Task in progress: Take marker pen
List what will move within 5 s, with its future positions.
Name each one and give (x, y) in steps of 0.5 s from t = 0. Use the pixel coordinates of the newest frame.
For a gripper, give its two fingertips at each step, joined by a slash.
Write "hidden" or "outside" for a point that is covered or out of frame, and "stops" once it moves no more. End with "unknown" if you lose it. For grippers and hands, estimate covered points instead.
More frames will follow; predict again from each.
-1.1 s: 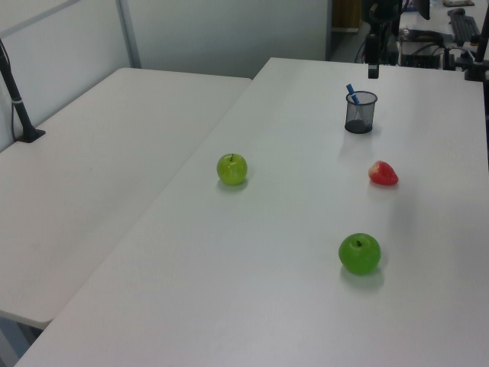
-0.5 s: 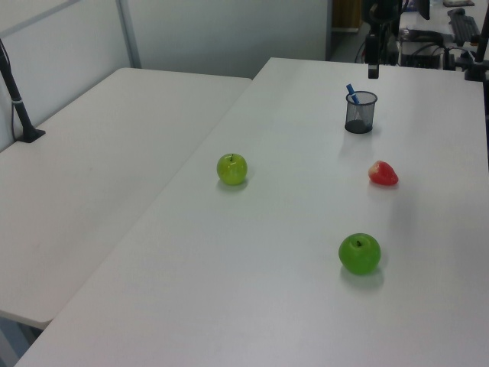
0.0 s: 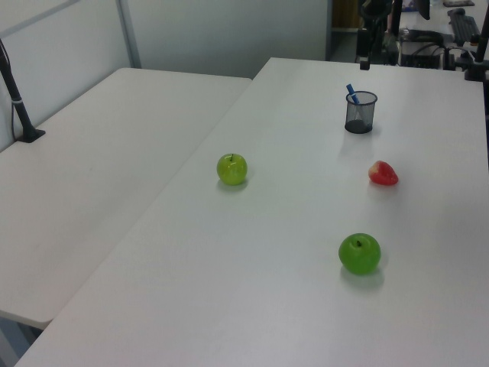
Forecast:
blue and white marker pen: (357, 106) (357, 106) (357, 106) (357, 106) (357, 106) (357, 106) (359, 106) (361, 104) (361, 94) (364, 65) (361, 60)
gripper: (376, 53)/(365, 69) (375, 45)/(360, 58) (376, 44)/(360, 56) (368, 57)/(352, 70) (361, 77)/(346, 90) (357, 84)/(345, 94) (350, 89)/(347, 92) (350, 89)/(347, 92) (349, 78)/(346, 81) (351, 44)/(348, 47) (354, 36)/(351, 38)

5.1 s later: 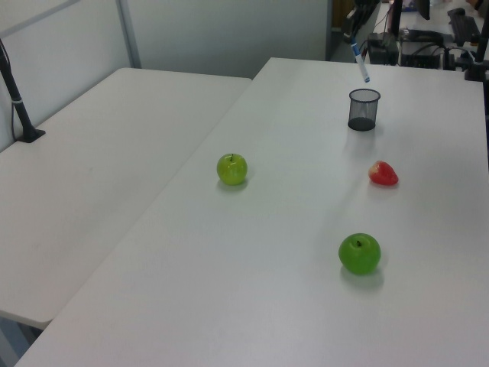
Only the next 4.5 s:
blue and white marker pen: (360, 61) (341, 91) (341, 121) (348, 152) (351, 183) (351, 188) (346, 199) stops
gripper: (349, 40)/(346, 42) (326, 67)/(322, 69) (324, 100)/(321, 103) (327, 138)/(324, 141) (330, 169)/(327, 173) (330, 173)/(328, 177) (333, 165)/(323, 180) (333, 159)/(320, 178) (333, 110)/(322, 128) (373, 50)/(362, 65)

